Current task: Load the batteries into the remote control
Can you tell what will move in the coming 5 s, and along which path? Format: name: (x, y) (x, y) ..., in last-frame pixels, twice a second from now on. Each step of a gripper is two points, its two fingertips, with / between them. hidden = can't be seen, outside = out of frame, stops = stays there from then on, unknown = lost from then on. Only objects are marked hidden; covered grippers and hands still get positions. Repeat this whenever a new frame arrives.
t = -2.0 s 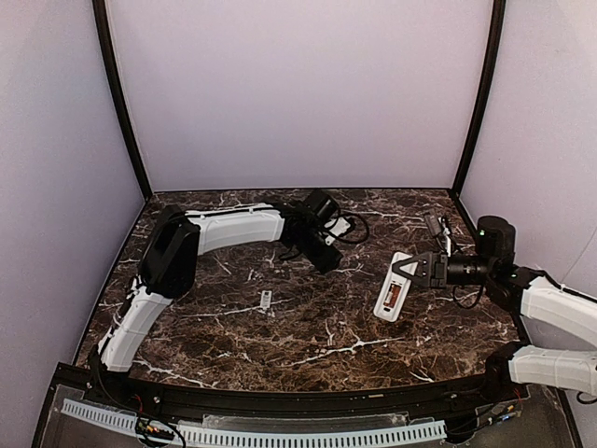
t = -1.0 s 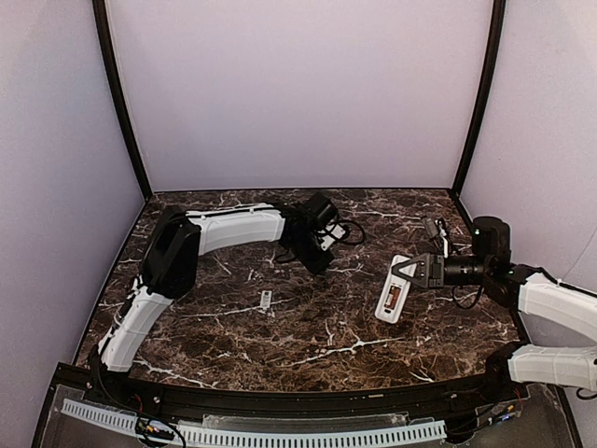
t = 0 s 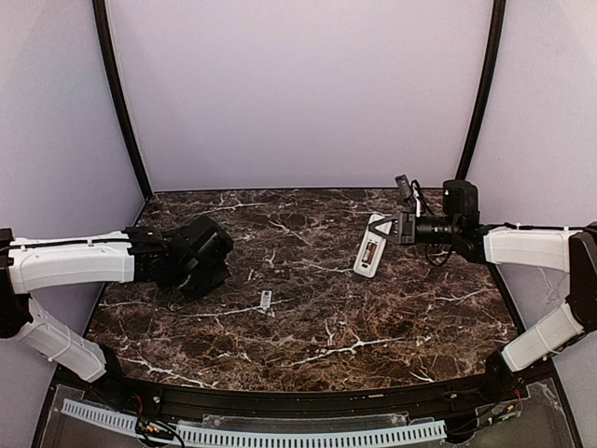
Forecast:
white remote control: (372, 245) (363, 252) (359, 255) (359, 255) (359, 255) (359, 256) (359, 257) (359, 258) (359, 259) (357, 261) (346, 264)
robot's left gripper: (216, 279)/(219, 277) (216, 317)/(219, 314) (228, 327)/(234, 318) (221, 316)/(239, 299) (214, 244)/(242, 261) (230, 292)/(230, 318) (232, 312)/(226, 333) (233, 312)/(229, 327) (231, 321)/(229, 327) (242, 312)/(242, 315) (278, 240)/(281, 242)
robot's right gripper: (370, 228)/(372, 228) (358, 236)/(360, 236) (356, 237)/(357, 237) (356, 237)/(357, 237) (356, 237)/(357, 238) (355, 238)/(357, 238) (355, 240)/(356, 239) (355, 240)/(356, 240) (356, 241)/(356, 242) (356, 243)/(357, 244) (340, 245)/(341, 246)

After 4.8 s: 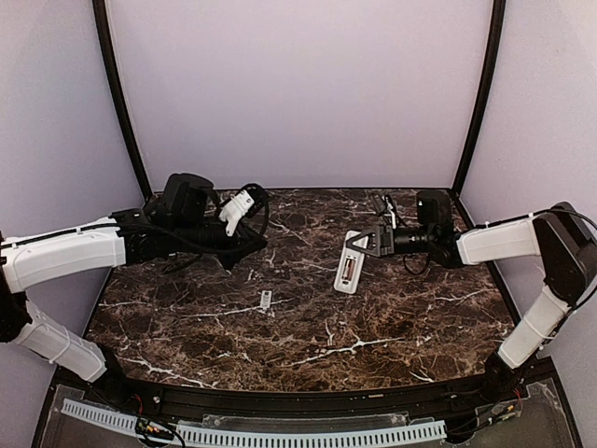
white remote control: (352, 262) (333, 268) (330, 271) (330, 271) (331, 269) (331, 269) (331, 269) (330, 275) (327, 291) (320, 299) (317, 302)
copper and black battery: hidden hidden hidden hidden hidden hidden hidden (326, 284) hidden (313, 310) (313, 312)
robot's left gripper: (264, 243)/(266, 246) (307, 263)/(310, 265) (319, 268)/(322, 269) (329, 266)/(332, 268) (325, 262)/(328, 264) (329, 266)/(334, 269) (326, 263)/(339, 273) (311, 241)/(338, 268) (312, 268)/(316, 298) (316, 298)/(315, 315) (317, 299)/(316, 312)
robot's right gripper: (347, 244)/(348, 245) (328, 249)/(329, 251) (326, 251)/(327, 253) (327, 249)/(328, 252) (328, 248)/(328, 250) (328, 247)/(328, 249) (327, 247)/(328, 250) (327, 254)/(327, 257) (321, 272)/(321, 275) (312, 279)/(313, 281) (309, 283)/(310, 285)

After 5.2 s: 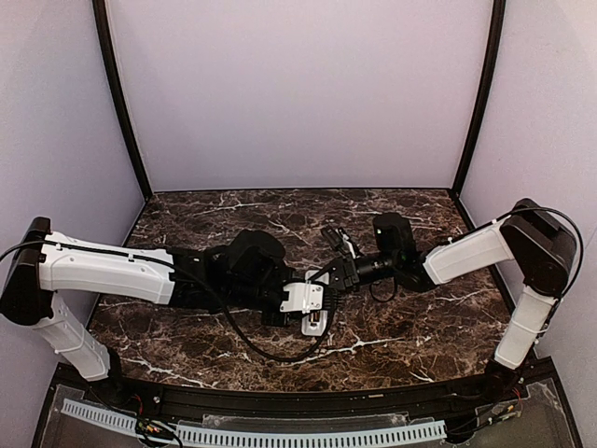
white remote control: (316, 303) (315, 303) (314, 304) (314, 305) (314, 305) (315, 307) (316, 309) (317, 307) (318, 299) (319, 287) (321, 278)
copper and black battery: (312, 313) (311, 313) (311, 314) (311, 315) (311, 315) (313, 317) (314, 318) (314, 319) hidden (314, 294) (316, 286)
robot's left gripper: (317, 299)/(316, 312) (316, 299)/(315, 311) (313, 296)/(313, 307) (315, 299)/(314, 309) (315, 301)/(314, 311) (314, 306)/(314, 311) (316, 308)/(316, 312) (317, 311)/(317, 313) (315, 303)/(315, 307) (292, 254)/(305, 281) (298, 267)/(315, 284)
robot's right gripper: (308, 285)/(309, 286) (306, 285)/(308, 286) (305, 286)/(307, 288) (305, 287)/(307, 288) (305, 287)/(307, 288) (306, 290)/(308, 291) (307, 291)/(309, 292) (308, 289)/(310, 291) (307, 282)/(309, 283) (312, 266)/(313, 267) (314, 257)/(315, 258)

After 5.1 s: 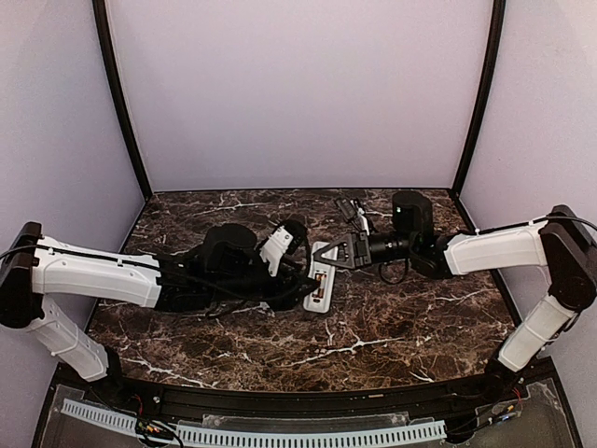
white remote control: (321, 277) (323, 275) (337, 272) (343, 276) (340, 276) (339, 274) (337, 272) (337, 270) (350, 275) stops
copper and black battery: (316, 285) (318, 283) (332, 279) (338, 283) (334, 282) (332, 280) (329, 277) (329, 275) (343, 278) stops
robot's left gripper: (301, 269)/(318, 285) (311, 273)/(321, 281) (289, 260)/(309, 276) (282, 273)/(308, 294) (322, 277)/(349, 303) (316, 274)/(340, 297) (302, 269)/(325, 291) (272, 262)/(297, 286) (241, 284)/(269, 298) (248, 296)/(271, 306) (256, 301)/(272, 307)
robot's right gripper: (314, 257)/(315, 258) (314, 255)/(315, 256) (329, 252)/(330, 253) (340, 257)/(342, 258) (334, 258)/(336, 259) (333, 254)/(335, 255) (335, 251)/(336, 253) (346, 258)/(348, 260) (359, 259)/(361, 261) stops

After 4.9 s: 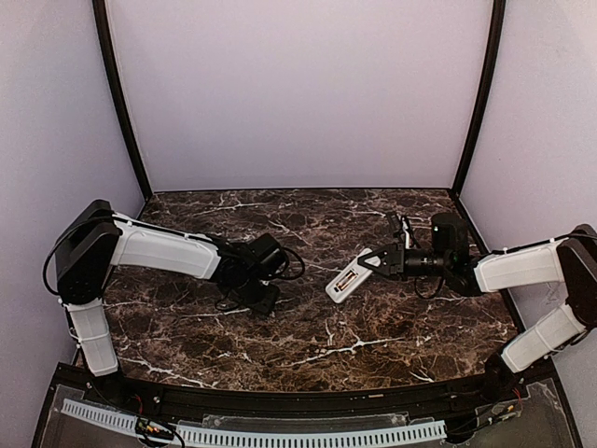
white remote control: (352, 275) (352, 276) (352, 277) (350, 277) (346, 283) (340, 291) (335, 294) stops
copper and black battery: (344, 279) (344, 280) (344, 281) (341, 281) (339, 286) (333, 294) hidden hidden hidden hidden hidden
small white battery cover: hidden hidden hidden hidden (306, 291) (316, 292) (326, 293) stops
robot's left gripper: (255, 300)/(272, 307) (251, 297)/(263, 301) (251, 296)/(260, 299) (249, 295)/(257, 299) (280, 297)/(286, 304) (307, 295)/(312, 304) (311, 298)/(317, 307) stops
robot's right gripper: (360, 260)/(362, 262) (360, 261)/(362, 263) (360, 261)/(362, 263) (358, 261)/(359, 263) (356, 268)/(357, 271) (346, 278)/(347, 281) (341, 278)/(343, 280) stops

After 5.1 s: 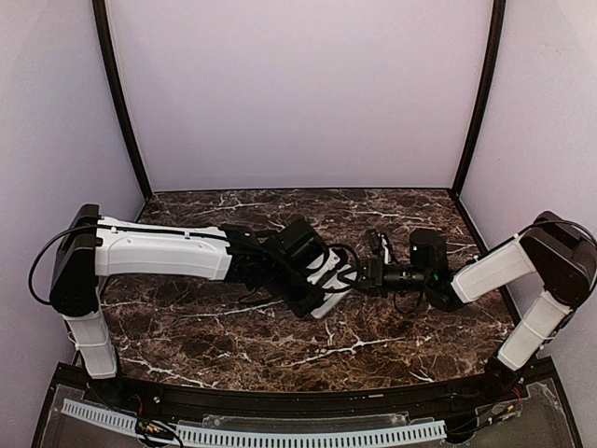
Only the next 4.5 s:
robot's left gripper: (313, 296)/(320, 304) (313, 297)/(320, 304) (311, 294)/(321, 306) (305, 283)/(328, 310) (297, 273)/(313, 305) (298, 285)/(302, 318) (307, 291)/(319, 320) (310, 291)/(323, 313) (309, 296)/(320, 315) (313, 294)/(322, 309)

